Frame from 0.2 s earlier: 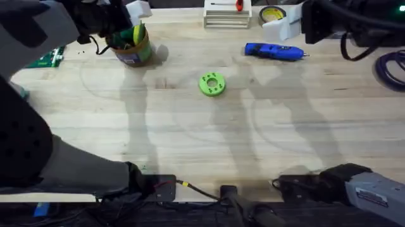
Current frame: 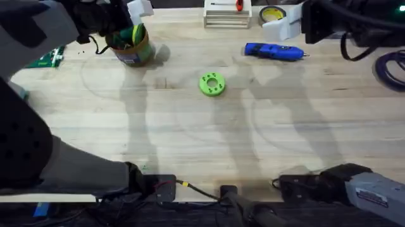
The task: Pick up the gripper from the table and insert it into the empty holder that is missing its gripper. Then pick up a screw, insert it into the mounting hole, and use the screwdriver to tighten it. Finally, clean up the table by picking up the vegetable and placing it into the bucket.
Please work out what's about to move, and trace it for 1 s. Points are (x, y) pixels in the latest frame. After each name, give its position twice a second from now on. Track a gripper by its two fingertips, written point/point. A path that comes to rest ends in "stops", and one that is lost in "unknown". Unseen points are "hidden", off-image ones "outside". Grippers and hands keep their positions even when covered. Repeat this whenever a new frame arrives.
left gripper: (151, 13)/(149, 6) (146, 5)/(143, 0) (146, 38)/(145, 26)
right gripper: (266, 35)/(264, 27) (267, 35)/(265, 27) (278, 35)/(276, 26)

